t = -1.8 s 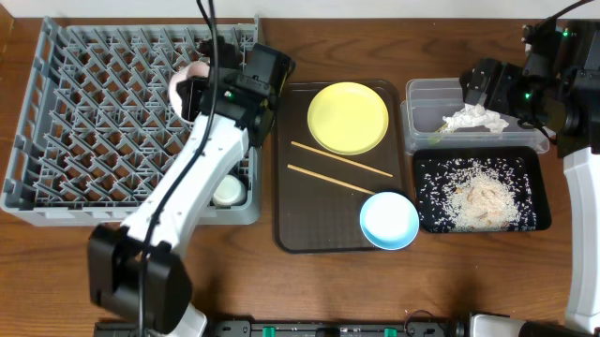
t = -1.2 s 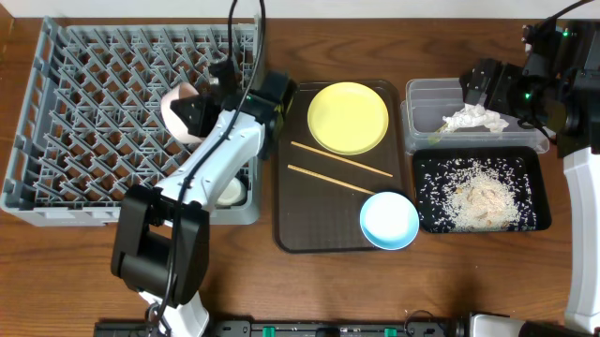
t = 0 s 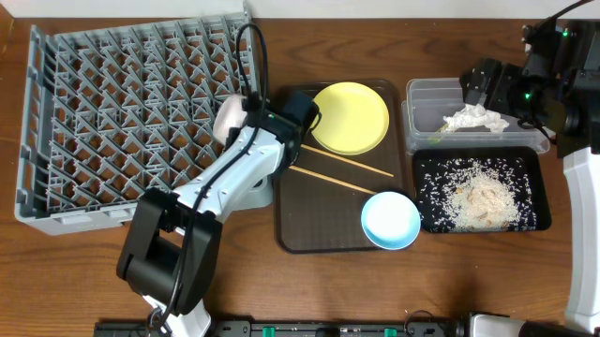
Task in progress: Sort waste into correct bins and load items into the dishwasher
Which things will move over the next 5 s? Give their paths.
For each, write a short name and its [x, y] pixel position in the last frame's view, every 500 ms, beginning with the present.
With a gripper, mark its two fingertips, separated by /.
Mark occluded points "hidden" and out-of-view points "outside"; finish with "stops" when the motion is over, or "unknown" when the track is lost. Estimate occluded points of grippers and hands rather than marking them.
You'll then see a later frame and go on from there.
pale pink bowl: [233, 121] [236, 125] hidden [236, 125] [236, 125] [236, 125] [236, 125] [236, 126] [236, 129] [236, 143] [235, 147]
small white cup: hidden hidden [243, 173] [243, 173] [243, 173] [243, 173] [243, 173] [243, 173] [243, 175] [238, 191] [236, 195]
robot's left gripper: [228, 144]/[235, 145] [237, 129]/[266, 132] [217, 151]/[247, 146] [212, 179]/[238, 171] [218, 180]/[244, 171] [226, 176]/[251, 169] [224, 174]/[249, 167] [202, 179]/[229, 171] [203, 190]/[227, 184] [196, 204]/[221, 199] [196, 193]/[221, 189]

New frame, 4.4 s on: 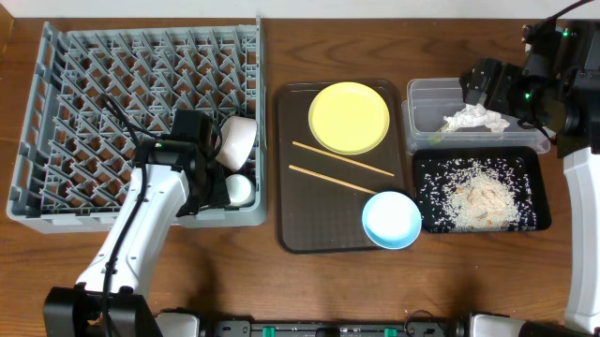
light blue bowl: [391, 220] [391, 220] [391, 220] [391, 220] [391, 220] [392, 208] [386, 201] hidden hidden hidden [200, 73]
robot's left gripper: [196, 203]/[221, 197] [195, 202]/[220, 197] [275, 165]/[300, 169] [337, 193]/[360, 197] [353, 202]/[375, 205] [367, 206]/[372, 207] [364, 203]/[365, 203] [307, 137]/[309, 138] [223, 74]/[225, 74] [175, 52]/[177, 52] [182, 66]/[183, 66]

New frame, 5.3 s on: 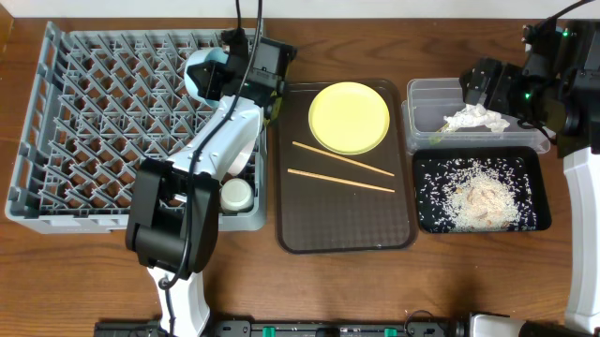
light blue bowl: [206, 75] [220, 80] [233, 99] [236, 101] stops
yellow plate: [348, 118] [348, 118] [348, 118] [348, 118] [348, 118] [348, 118] [348, 118] [357, 115] [362, 124] [342, 117] [319, 101]
robot's left gripper: [188, 72]/[190, 72] [206, 74]/[210, 76] [226, 89]/[245, 99] [261, 83]/[290, 94] [299, 120]/[326, 119] [309, 131]/[330, 126] [312, 133]/[332, 127] [322, 129]/[324, 128] [323, 124]/[325, 124] [304, 113]/[305, 113] [279, 79]/[281, 79]

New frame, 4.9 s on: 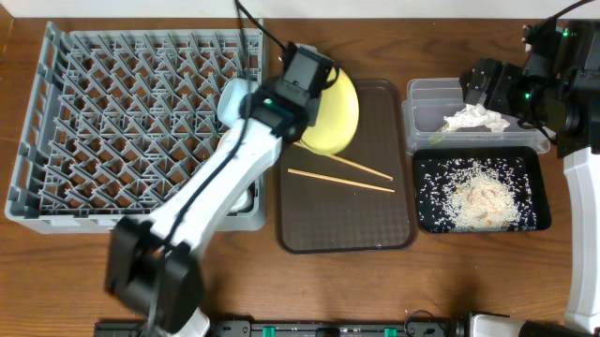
yellow plate: [326, 110] [259, 73] [173, 56] [156, 57] [176, 72] [201, 86] hidden [214, 90] stops
robot's left gripper: [287, 89]/[289, 89] [224, 57]/[226, 58] [134, 41]/[136, 41] [141, 35]/[143, 36] [157, 43]/[158, 44] [153, 50]/[174, 61] [155, 29]/[194, 33] [311, 118]/[342, 123] [343, 154]/[358, 153] [333, 161]/[339, 156] [323, 175]/[335, 166]

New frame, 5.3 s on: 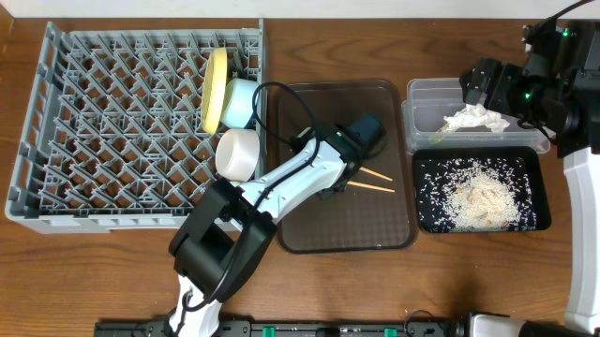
wooden chopstick: [340, 181] [340, 180] [341, 175] [342, 168] stops
robot's left gripper: [323, 181]/[336, 170] [323, 189]/[335, 178] [332, 184]/[341, 175] [337, 174]/[349, 164] [334, 178]/[345, 167] [343, 175]/[354, 165] [344, 174]/[355, 164] [350, 178]/[359, 170] [355, 183]/[360, 179] [353, 150]/[372, 149] [322, 156]/[337, 175]

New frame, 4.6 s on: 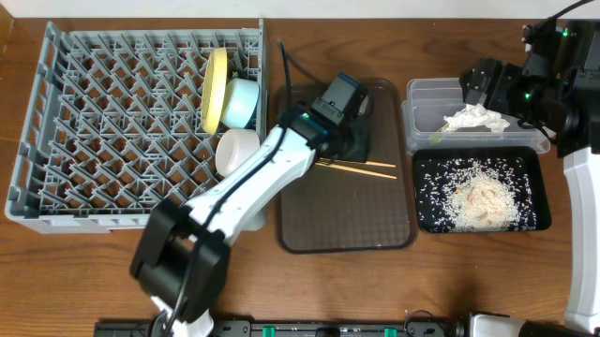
wooden chopstick: [342, 160] [342, 160] [342, 160] [342, 160] [342, 160] [342, 160] [341, 161] [338, 154] [331, 128] [269, 112] [205, 124]
wooden chopstick: [342, 168] [342, 168] [342, 168] [342, 168] [342, 168] [342, 169] [345, 185] [354, 245] [346, 228] stops
robot's left gripper: [348, 141]/[368, 145] [321, 157]/[335, 177] [324, 151]/[335, 172] [339, 141]/[348, 160] [346, 134]/[353, 154] [349, 140]/[353, 159] [348, 150]/[350, 163] [349, 150]/[349, 152] [338, 116]/[339, 118] [265, 85]/[267, 86] [195, 111]/[197, 112]

